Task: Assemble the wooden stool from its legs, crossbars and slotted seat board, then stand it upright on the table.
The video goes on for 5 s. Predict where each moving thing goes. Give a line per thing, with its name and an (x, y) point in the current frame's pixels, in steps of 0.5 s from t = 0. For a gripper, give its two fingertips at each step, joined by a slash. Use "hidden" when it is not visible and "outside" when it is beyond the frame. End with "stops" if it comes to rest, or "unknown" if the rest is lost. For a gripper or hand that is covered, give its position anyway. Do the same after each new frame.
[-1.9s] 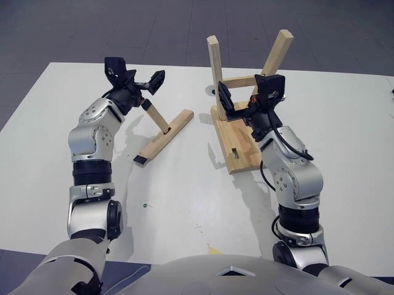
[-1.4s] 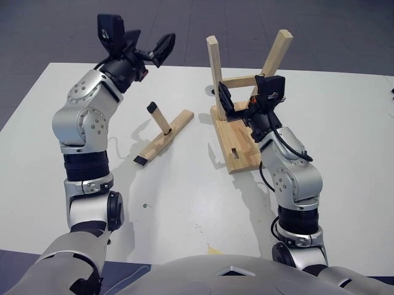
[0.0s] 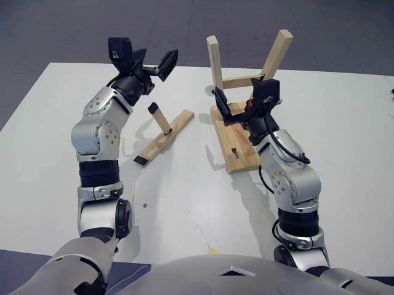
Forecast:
wooden leg with attached crossbar: (164, 133) (163, 134) (163, 134) (151, 117) (119, 76) (87, 36) (147, 32) (206, 29) (253, 38) (282, 66) (312, 93)
left gripper: (144, 49)/(177, 50) (139, 73)/(167, 75) (128, 108)/(156, 116) (130, 133)/(153, 145) (104, 101)/(128, 108) (78, 69)/(102, 71) (123, 61)/(144, 71) (169, 52)/(186, 71) (180, 47)/(200, 67) (140, 46)/(170, 56) (101, 45)/(140, 44)
right gripper: (216, 87)/(252, 79) (217, 88)/(253, 80) (220, 92)/(256, 84) (223, 92)/(259, 86) (225, 85)/(260, 80) (227, 78)/(261, 75) (250, 48)/(281, 46) (274, 18)/(302, 17) (296, 11)/(321, 11) (316, 39)/(338, 38) (336, 66)/(355, 66)

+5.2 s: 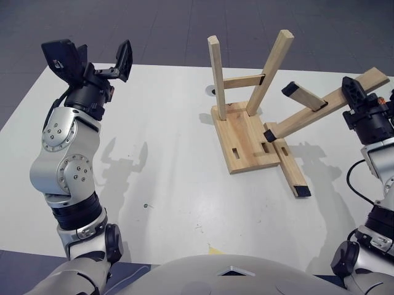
wooden stool seat with two legs and crossbar: (244, 111) (244, 111) (244, 111) (255, 108) (265, 104) (251, 106) (236, 107) stops
wooden leg with attached crossbar: (323, 104) (316, 113) (311, 113) (310, 114) (310, 115) (298, 113) (286, 112) (289, 109) (294, 107) stops
wooden leg with slot: (287, 159) (287, 159) (287, 159) (292, 159) (296, 159) (295, 158) (295, 158) (295, 158) (295, 158) (296, 156) (297, 154)
left gripper: (85, 45)/(128, 40) (89, 49)/(133, 46) (94, 52)/(139, 50) (98, 55)/(143, 53) (103, 58)/(148, 57) (108, 59)/(152, 58) (112, 61)/(156, 60) (116, 63)/(158, 61) (117, 66)/(158, 66) (119, 71)/(159, 72) (121, 77)/(160, 77)
right gripper: (344, 77)/(362, 77) (334, 86)/(352, 85) (325, 84)/(344, 85) (322, 88)/(341, 88) (319, 91)/(339, 92) (300, 94)/(319, 94) (280, 97)/(299, 97) (325, 63)/(353, 66) (333, 85)/(360, 90) (308, 126)/(329, 130) (297, 146)/(316, 144)

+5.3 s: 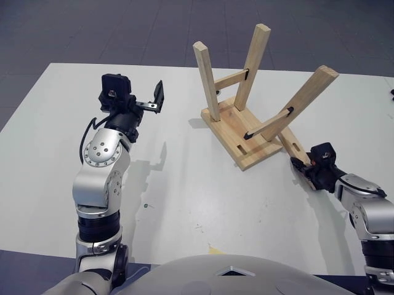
wooden stool seat with two legs and crossbar: (236, 106) (236, 106) (236, 106) (236, 106) (236, 106) (236, 106) (238, 106) (236, 106) (225, 110) stops
wooden leg with attached crossbar: (294, 107) (294, 107) (294, 107) (294, 107) (294, 107) (294, 107) (296, 107) (292, 107) (263, 123) (256, 127) (251, 128)
wooden leg with slot: (298, 152) (271, 107) (245, 61) (225, 31) (214, 26) (204, 20) (140, 6) (112, 13) (110, 31) (124, 47) (139, 65)
left gripper: (123, 80)/(161, 81) (148, 49)/(182, 50) (173, 18)/(203, 19) (184, 0)/(211, 0) (174, 0)/(199, 0) (163, 0)/(187, 0) outside (77, 0)/(100, 0) (77, 0)/(99, 0) (98, 15)/(121, 15) (120, 36)/(142, 36)
right gripper: (291, 158)/(308, 153) (264, 118)/(284, 106) (237, 78)/(261, 58) (220, 56)/(248, 32) (220, 62)/(252, 35) (220, 68)/(255, 39) (327, 14)/(366, 8) (321, 70)/(360, 52) (292, 102)/(318, 81) (270, 114)/(283, 93) (251, 121)/(256, 100)

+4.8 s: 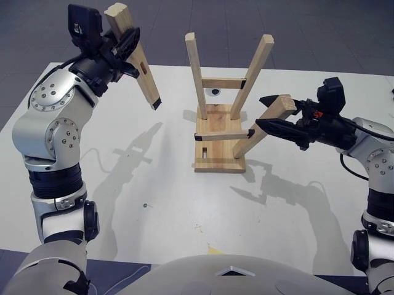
wooden leg with attached crossbar: (256, 127) (242, 131) (234, 133) (233, 133) stops
wooden leg with slot: (135, 58) (145, 78) (154, 90) (163, 91) (172, 92) (175, 99) (176, 101) (178, 102) (182, 102) (186, 97) (185, 96)
left gripper: (116, 28)/(139, 28) (127, 51)/(148, 51) (138, 65)/(159, 65) (150, 67)/(170, 68) (161, 70)/(181, 71) (167, 79)/(187, 81) (168, 81)/(188, 83) (171, 82)/(191, 85) (177, 82)/(197, 85) (183, 77)/(203, 79) (177, 72)/(197, 73)
right gripper: (255, 121)/(260, 99) (243, 121)/(249, 102) (236, 121)/(245, 104) (237, 121)/(246, 105) (237, 121)/(248, 106) (235, 120)/(246, 106) (234, 119)/(245, 105) (234, 119)/(245, 104) (235, 118)/(246, 103) stops

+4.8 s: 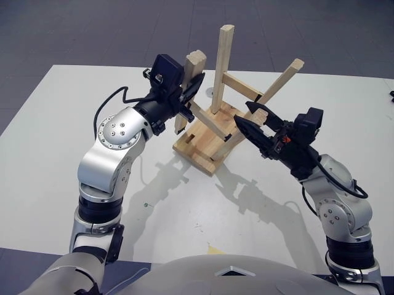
wooden leg with attached crossbar: (231, 132) (230, 133) (230, 133) (230, 134) (230, 133) (229, 133) (229, 133) (228, 132) (226, 128) (224, 125) (224, 125)
wooden leg with slot: (188, 93) (181, 100) (177, 101) (181, 102) (183, 101) (183, 100) (183, 99) (181, 86) (175, 54) (169, 22) (212, 19)
left gripper: (185, 71)/(205, 73) (168, 73)/(188, 73) (162, 74)/(182, 72) (168, 77)/(188, 76) (171, 75)/(191, 74) (172, 73)/(191, 72) (171, 73)/(192, 71) (167, 61)/(188, 60) (154, 33)/(178, 33) (141, 6)/(168, 5) (197, 0)/(223, 0)
right gripper: (234, 116)/(246, 102) (233, 116)/(244, 102) (232, 116)/(244, 103) (233, 117)/(244, 104) (232, 117)/(243, 104) (231, 116)/(242, 103) (230, 116)/(242, 103) (226, 105)/(241, 90) (215, 78)/(239, 55) (204, 51)/(238, 20) (194, 53)/(234, 20)

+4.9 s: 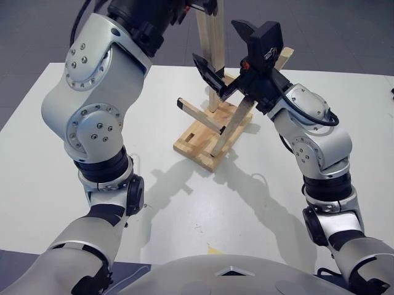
wooden leg with slot: (211, 20) (217, 15) (185, 28) (135, 49) (147, 77) (158, 87) (158, 89) (161, 92) (163, 96) (166, 98) (167, 99)
left gripper: (196, 0)/(222, 0) (201, 0)/(229, 0) (167, 10)/(193, 9) (114, 25)/(136, 23) (127, 52)/(148, 50) (137, 62)/(157, 61) (137, 63)/(156, 63) (142, 67)/(160, 68) (146, 70)/(164, 72) (150, 71)/(167, 75) (152, 73)/(170, 76)
right gripper: (193, 54)/(232, 21) (206, 48)/(246, 16) (215, 65)/(249, 39) (224, 93)/(246, 75) (228, 104)/(242, 93) (227, 105)/(239, 95) (226, 105)/(238, 94) (226, 105)/(238, 94) (225, 105)/(238, 94) (224, 108)/(236, 96) (222, 112)/(235, 99)

